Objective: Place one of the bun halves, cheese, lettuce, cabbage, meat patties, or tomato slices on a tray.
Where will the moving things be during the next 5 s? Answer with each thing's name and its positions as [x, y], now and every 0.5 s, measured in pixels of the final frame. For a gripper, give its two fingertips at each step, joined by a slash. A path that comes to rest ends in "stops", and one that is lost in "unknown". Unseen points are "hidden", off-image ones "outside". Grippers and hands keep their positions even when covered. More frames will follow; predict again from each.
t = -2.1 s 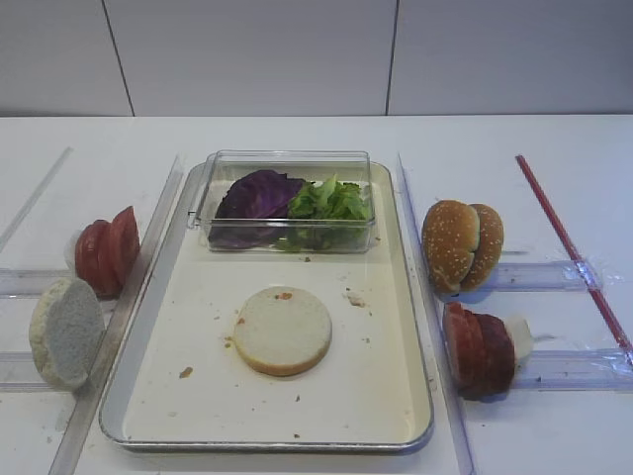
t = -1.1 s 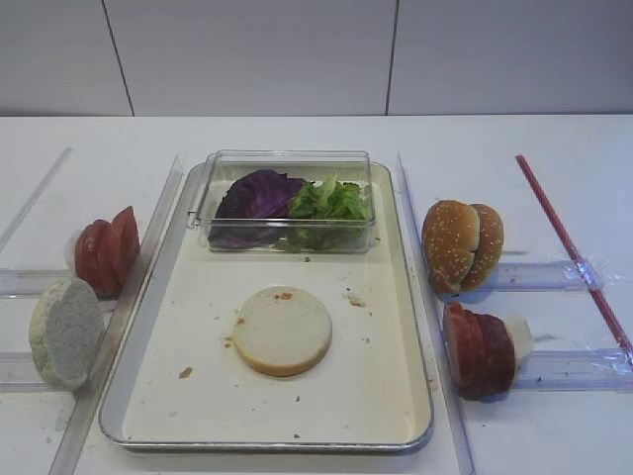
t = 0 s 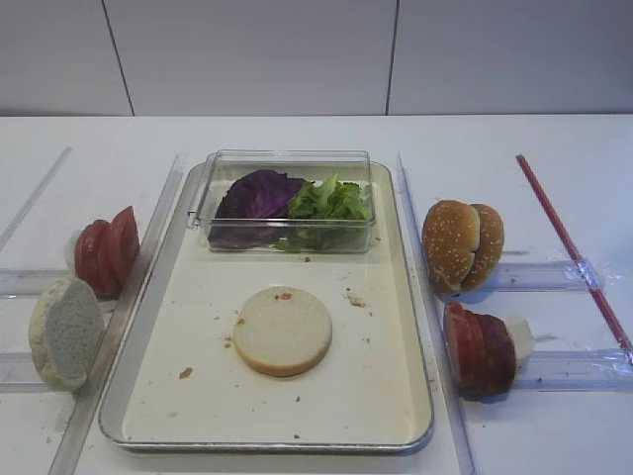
green lettuce leaf: [326, 210] [326, 210] [326, 210] [326, 210] [327, 210] [328, 210] [332, 208] [332, 206] [319, 204] [298, 202] [277, 199]
black robot gripper: outside outside outside [309, 163]/[365, 163] [309, 185]/[364, 185] [310, 207]/[362, 207] [316, 211]/[357, 209] [327, 202]/[344, 201] [317, 196]/[325, 195] [295, 192]/[304, 192] [273, 189]/[283, 188]

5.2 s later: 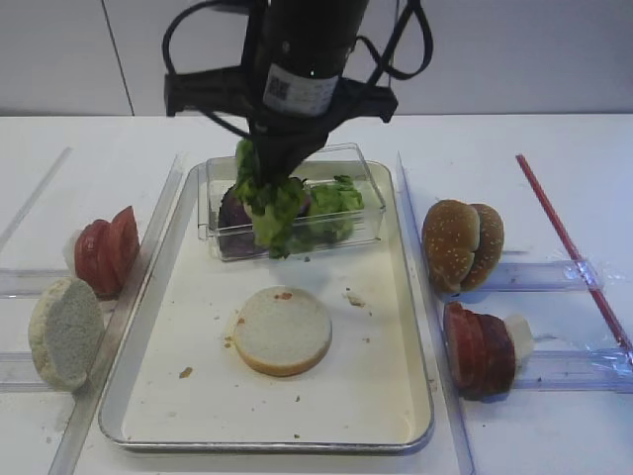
green lettuce leaf: [269, 198] [270, 238] [272, 278] [273, 318] [266, 317] stops
black robot gripper: [264, 187]/[274, 186] [257, 231]/[288, 228] [250, 275]/[301, 269] [244, 319]/[315, 311] [233, 298]/[316, 281] [290, 226]/[374, 215] [480, 182]/[574, 182] [630, 218]/[631, 218] outside outside outside

